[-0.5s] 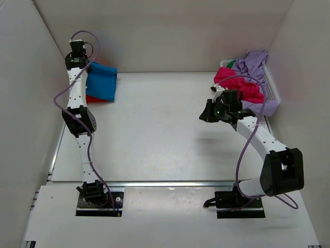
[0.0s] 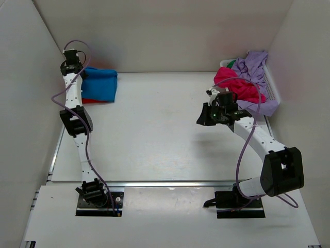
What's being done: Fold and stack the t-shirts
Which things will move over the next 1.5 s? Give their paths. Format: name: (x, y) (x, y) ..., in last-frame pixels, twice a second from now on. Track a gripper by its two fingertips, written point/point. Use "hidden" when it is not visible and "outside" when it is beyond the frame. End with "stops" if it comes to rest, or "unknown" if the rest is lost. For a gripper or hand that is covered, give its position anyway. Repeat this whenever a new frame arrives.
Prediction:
robot's left gripper: (81, 79)/(81, 79) (70, 85)/(79, 80) (64, 81)/(77, 74) (88, 90)/(105, 86)
robot's right gripper: (197, 122)/(198, 122) (196, 123)/(197, 123) (193, 120)/(206, 120) (207, 124)/(226, 125)

